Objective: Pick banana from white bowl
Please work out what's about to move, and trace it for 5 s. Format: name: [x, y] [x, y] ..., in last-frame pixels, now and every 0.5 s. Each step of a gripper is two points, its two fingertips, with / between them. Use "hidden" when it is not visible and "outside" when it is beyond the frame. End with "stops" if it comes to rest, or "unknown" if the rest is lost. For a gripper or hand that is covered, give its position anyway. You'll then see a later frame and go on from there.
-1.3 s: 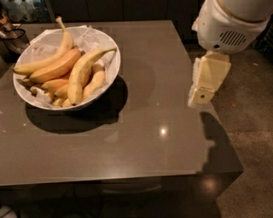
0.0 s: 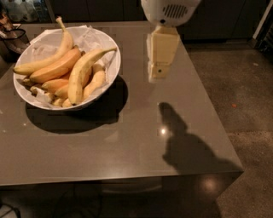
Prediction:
robot gripper: [154, 81]/[151, 15] [146, 78]/[140, 15] [138, 75]/[129, 15] [131, 69]/[117, 16] [117, 65]/[100, 21] [107, 64]/[86, 27] [102, 64]/[80, 33] [100, 62]/[79, 33] [100, 62]/[79, 35] [100, 65]/[80, 39] [102, 68]/[82, 44]

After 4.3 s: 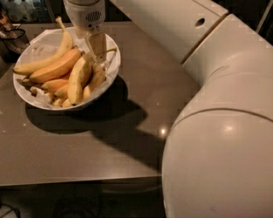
yellow banana: [84, 72] [84, 72] [84, 72] [83, 71] [82, 71] [83, 71] [82, 75] [81, 72] [79, 70] [79, 66] [78, 61]
robot gripper: [100, 63]/[79, 37] [101, 67]/[81, 42] [104, 69]/[83, 46] [103, 72]/[83, 50] [104, 75]/[84, 53] [99, 70]/[86, 54] [98, 72]/[87, 58] [97, 68]/[87, 55] [97, 65]/[87, 52] [96, 60]/[86, 47] [94, 55]/[84, 43]

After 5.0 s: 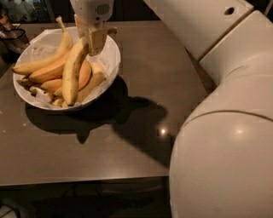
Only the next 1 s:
yellow banana: [78, 61] [74, 59] [68, 61]
robot gripper: [94, 55]/[84, 43] [90, 51]/[79, 39] [86, 51]/[74, 38]

